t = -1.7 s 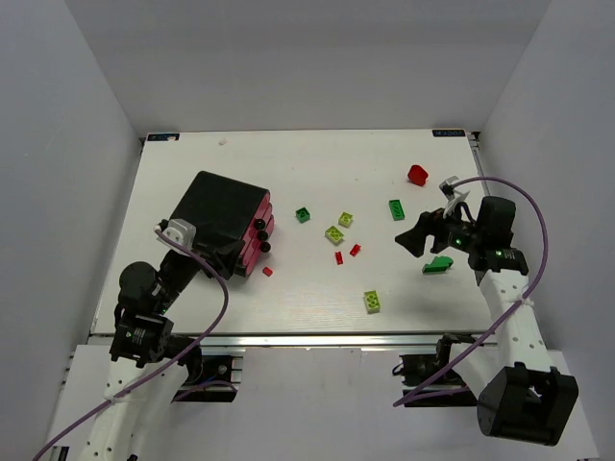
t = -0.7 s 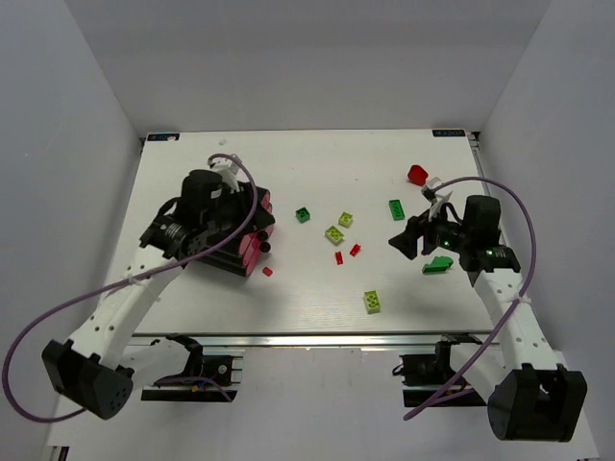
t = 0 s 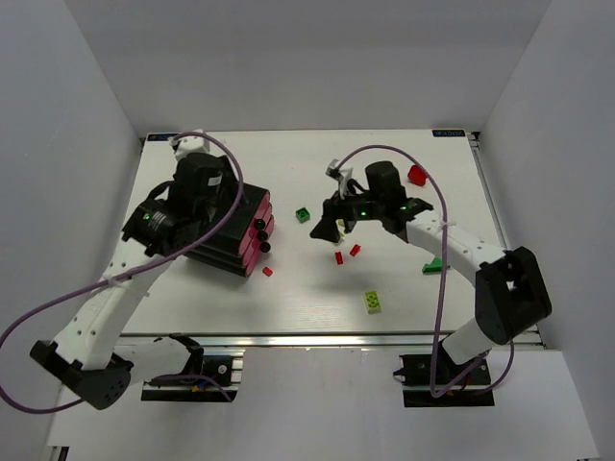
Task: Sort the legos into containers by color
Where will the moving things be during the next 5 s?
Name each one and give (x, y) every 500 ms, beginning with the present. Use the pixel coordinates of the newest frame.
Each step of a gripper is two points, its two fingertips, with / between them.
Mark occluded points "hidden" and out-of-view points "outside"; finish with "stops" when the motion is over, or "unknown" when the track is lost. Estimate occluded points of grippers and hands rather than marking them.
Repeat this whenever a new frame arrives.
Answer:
pink drawer with black knob: (242, 218) (242, 218) (242, 218) (246, 220) (251, 222) (255, 224) stops
robot's left gripper: (215, 198)/(240, 190) (183, 219)/(217, 211) (191, 232)/(223, 226) (194, 242)/(225, 236) (197, 246)/(227, 240) (199, 248)/(229, 242) (199, 251)/(228, 245) (248, 269)/(255, 267) (280, 270)/(294, 270) (297, 289)/(324, 293) (274, 300)/(298, 294)
robot's right gripper: (309, 234)/(320, 218) (260, 223)/(272, 210) (255, 231)/(265, 221) (255, 233)/(260, 228) (268, 238)/(273, 232) (273, 240)/(280, 231) (285, 258)/(296, 239) (315, 241)/(322, 231) (351, 225)/(366, 213) (358, 224)/(374, 211) (368, 220)/(384, 208)

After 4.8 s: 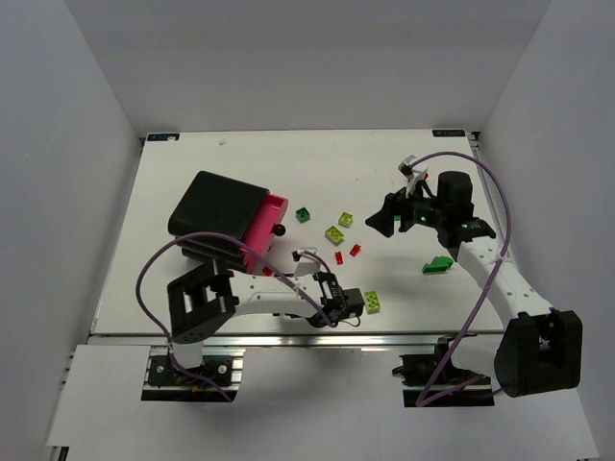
robot's left gripper: (274, 301)/(299, 299) (275, 296)/(295, 289) (260, 286)/(279, 279) (254, 278)/(269, 273) (264, 274)/(282, 266) (267, 272)/(285, 262) (264, 271)/(284, 260) (260, 272)/(279, 261) (259, 271)/(278, 261) (258, 266)/(270, 260) (262, 264)/(270, 261)
robot's right gripper: (366, 220)/(382, 208) (372, 219)/(387, 208) (377, 218)/(392, 209) (381, 217)/(395, 209) (386, 215)/(399, 207) (389, 214)/(402, 207) (392, 214)/(404, 207) (393, 214)/(405, 207) stops

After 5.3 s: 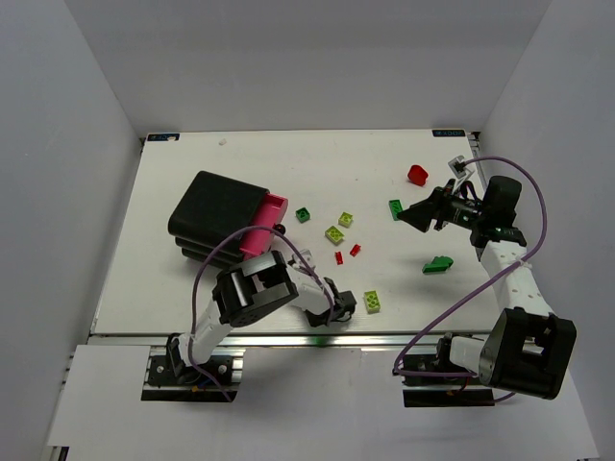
robot's left gripper: (284, 269)/(292, 265) (298, 280)/(307, 277) (298, 273)/(307, 269) (303, 249)/(313, 245) (266, 216)/(277, 212) (259, 209)/(269, 206) (258, 214)/(270, 210) (275, 205)/(277, 205) (329, 233)/(355, 237) (327, 259)/(351, 259) (331, 258)/(348, 258)

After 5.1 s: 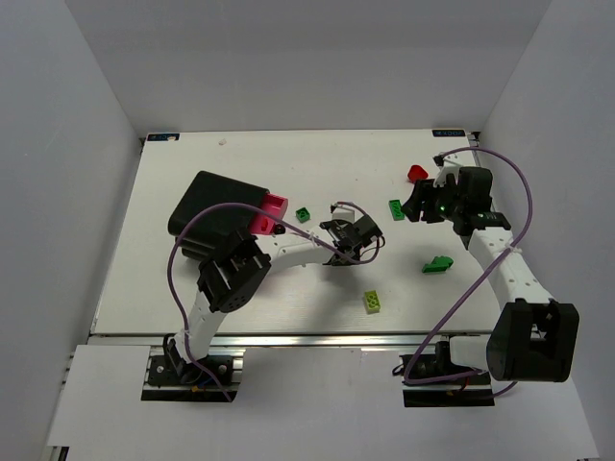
robot's left gripper: (331, 258)/(347, 258) (336, 255)/(340, 255) (321, 215)/(326, 215) (272, 212)/(277, 212) (244, 214)/(267, 213) (257, 224)/(271, 226) (239, 256)/(265, 266) (230, 263)/(256, 274) (225, 263)/(251, 273) stops
robot's right gripper: (402, 208)/(420, 206) (408, 207)/(423, 206) (402, 214)/(402, 214) (396, 217)/(396, 217) (377, 228)/(387, 221) (355, 246)/(370, 239) (355, 256)/(359, 235) (364, 254)/(353, 234) (362, 256)/(352, 242) (357, 252)/(355, 248) (303, 209)/(303, 203)

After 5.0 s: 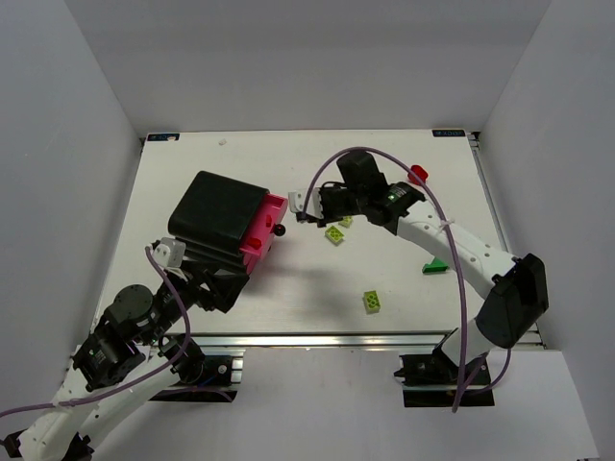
large rounded red lego: (417, 175) (417, 175) (417, 175) (417, 175) (417, 175) (417, 175) (417, 174) (414, 174) (382, 199) (337, 215) (282, 218)
robot's right gripper: (306, 211)/(306, 206) (273, 210)/(272, 199) (280, 185)/(280, 185) (373, 155)/(400, 145) (403, 163)/(420, 143) (418, 184)/(428, 162) (415, 182)/(423, 164) (415, 179)/(419, 171) (385, 194)/(385, 183) (338, 228)/(334, 216) (279, 223)/(277, 210)

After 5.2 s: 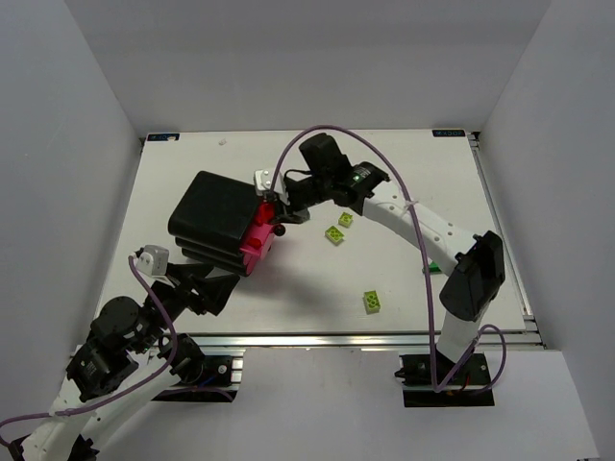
pink drawer with black knob: (258, 225) (258, 225) (258, 225) (271, 229) stops
small narrow red lego: (254, 243) (254, 243) (254, 243) (274, 253) (277, 254) (277, 255) hidden (277, 255) stops
small narrow red lego: (258, 221) hidden hidden hidden hidden (283, 214) (283, 214) (283, 214) hidden hidden hidden
large rounded red lego: (266, 212) (249, 222) (256, 232) (270, 238) (270, 236) (270, 236) hidden (270, 236) stops
robot's left gripper: (214, 263)/(238, 273) (212, 263)/(235, 273) (212, 263)/(235, 273) (212, 263)/(235, 273) (212, 263)/(236, 272) (261, 264)/(262, 264) (280, 239)/(295, 242) (205, 247)/(228, 248) (194, 266)/(218, 266) (185, 268)/(207, 269) (185, 268)/(207, 268)
robot's right gripper: (267, 222)/(265, 210) (249, 230)/(246, 218) (254, 230)/(249, 218) (264, 242)/(250, 213) (258, 204)/(257, 202) (312, 188)/(312, 188) (344, 198)/(344, 198) (289, 235)/(299, 210) (269, 244)/(283, 218) (267, 245)/(277, 227) (267, 235)/(272, 225)

